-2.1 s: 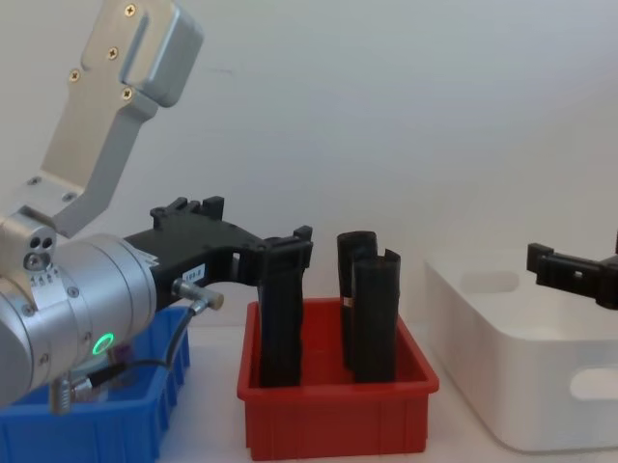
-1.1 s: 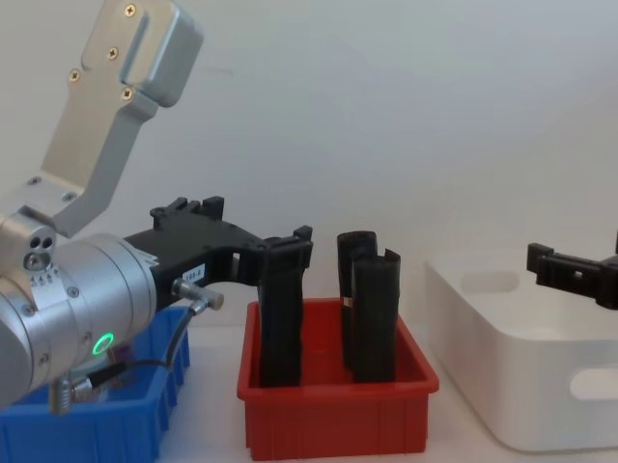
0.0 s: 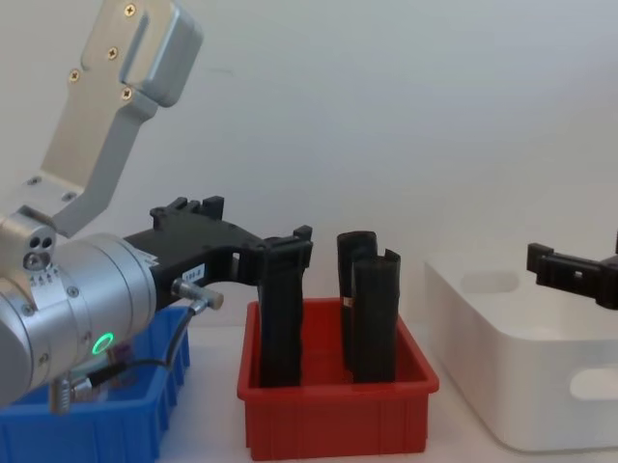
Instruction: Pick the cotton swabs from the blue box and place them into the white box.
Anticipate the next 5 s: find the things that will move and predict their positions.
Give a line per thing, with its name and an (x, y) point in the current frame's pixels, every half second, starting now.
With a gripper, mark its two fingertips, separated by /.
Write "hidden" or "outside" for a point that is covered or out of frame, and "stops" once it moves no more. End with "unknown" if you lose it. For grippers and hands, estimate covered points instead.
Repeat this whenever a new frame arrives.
cotton swab jar with blue lid: (83, 393) (83, 393) (83, 393) (83, 393) (83, 393) (83, 393) (81, 391) (83, 377) (86, 360) (93, 357) (100, 345)
left gripper: (303, 236)/(214, 206) (267, 233)/(181, 209) (197, 261)/(114, 244) (149, 295)/(68, 282) (129, 329)/(50, 315) (117, 349)/(42, 337) (109, 362)/(52, 352) (110, 350)/(58, 341) (114, 332)/(62, 323) (121, 329)/(70, 318) (127, 314)/(75, 303)

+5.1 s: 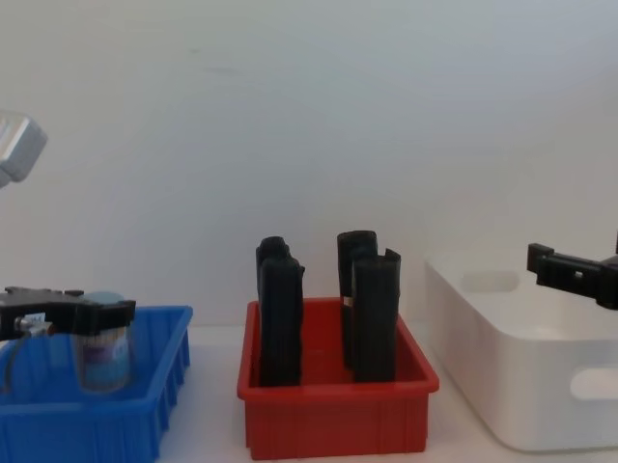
cotton swab jar with blue lid: (101, 342) (133, 322) (164, 301) (192, 286) (218, 274) (244, 262) (284, 263) (311, 265) (320, 266) (323, 267) (325, 267)
left gripper: (128, 311)/(76, 299) (158, 291)/(108, 279) (187, 271)/(139, 258) (214, 255)/(169, 241) (239, 241)/(197, 227) (264, 228)/(226, 212) (301, 225)/(267, 209) (328, 226)/(295, 209) (337, 227)/(304, 210) (340, 227)/(307, 210) (342, 228)/(310, 210)
right gripper: (536, 257)/(616, 240) (536, 257)/(616, 240) (536, 257)/(616, 240) (536, 257)/(616, 240) (536, 257)/(616, 240) (536, 257)/(616, 240) (536, 257)/(616, 240) (536, 257)/(616, 240) (504, 261)/(584, 241) (450, 269)/(529, 243) (399, 278)/(478, 247)

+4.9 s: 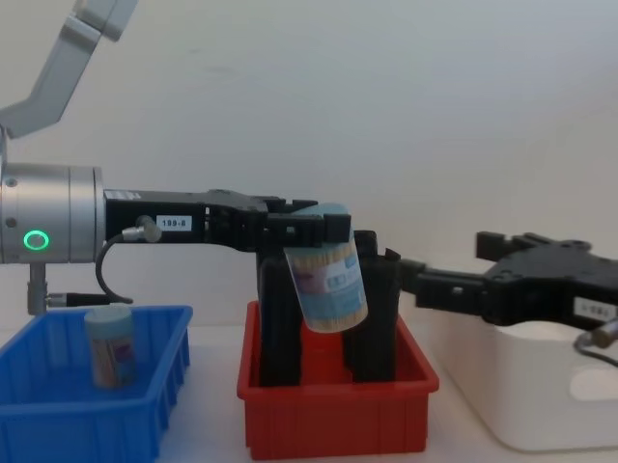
cotton swab jar with blue lid: (325, 267) (325, 267) (325, 267) (325, 267) (325, 267) (324, 268) (318, 270) (314, 272) (339, 268) (417, 255) (504, 236)
right gripper: (407, 275)/(486, 245) (370, 289)/(448, 254) (333, 303)/(411, 263) (304, 312)/(380, 268) (305, 301)/(378, 260) (290, 298)/(349, 263) (283, 296)/(329, 268) (284, 294)/(325, 270) (310, 289)/(353, 266) (388, 273)/(438, 253) (474, 252)/(529, 236)

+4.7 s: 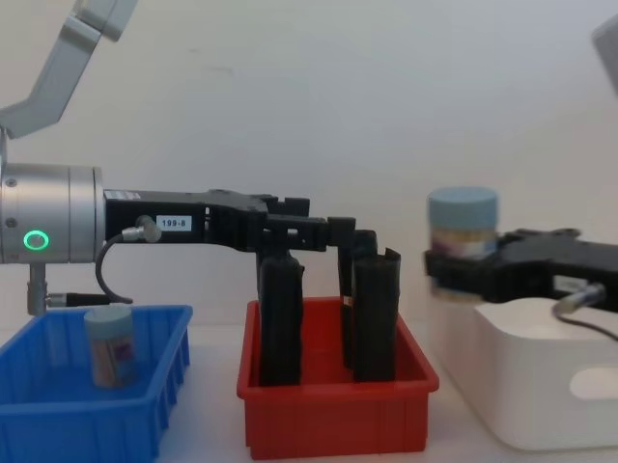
cotton swab jar with blue lid: (462, 245) (532, 230) (551, 245) (525, 342) (516, 364) (514, 362) stops
left gripper: (347, 231)/(301, 208) (347, 231)/(301, 208) (347, 231)/(301, 208) (347, 231)/(301, 208) (347, 235)/(300, 210) (348, 238)/(299, 213) (348, 242)/(298, 216) (347, 251)/(288, 221) (344, 259)/(275, 225) (332, 254)/(256, 221) (316, 245)/(233, 213)
right gripper: (432, 263)/(485, 245) (502, 244)/(559, 230) (522, 259)/(579, 246) (506, 289)/(562, 275) (502, 285)/(563, 270) (503, 272)/(570, 256) (505, 259)/(577, 242) (515, 259)/(593, 242) (527, 261)/(610, 243) (535, 257)/(616, 241) (536, 257)/(616, 240)

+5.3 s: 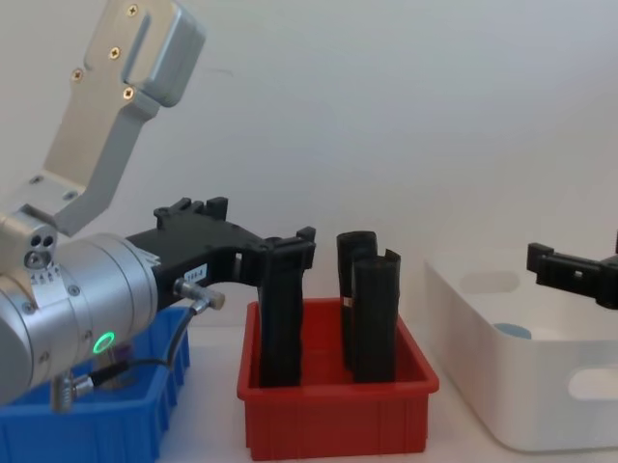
black roll of garbage bags: (375, 337) (375, 337) (375, 337) (375, 337) (375, 337) (375, 337) (375, 336) (374, 334) (371, 313) (384, 256) (429, 203)
right gripper: (536, 257)/(616, 240) (536, 257)/(616, 240) (523, 260)/(610, 241) (473, 270)/(551, 247) (426, 280)/(495, 253) (390, 293)/(454, 266) (359, 305)/(417, 279) (354, 308)/(394, 287) (352, 286)/(392, 267) (367, 218)/(412, 208) (409, 163)/(463, 155)

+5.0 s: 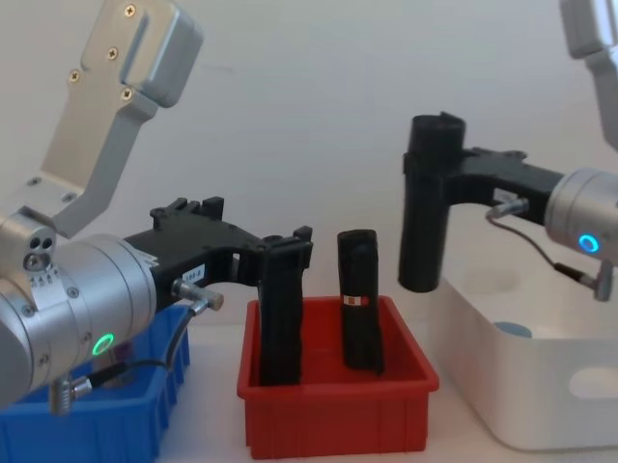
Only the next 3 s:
black roll of garbage bags: (429, 203) (503, 198) (554, 228) (576, 264) (565, 320) (554, 358) (554, 358)
right gripper: (409, 163)/(463, 155) (481, 155)/(538, 149) (530, 183)/(588, 174) (548, 219)/(607, 209) (543, 236)/(613, 221) stops

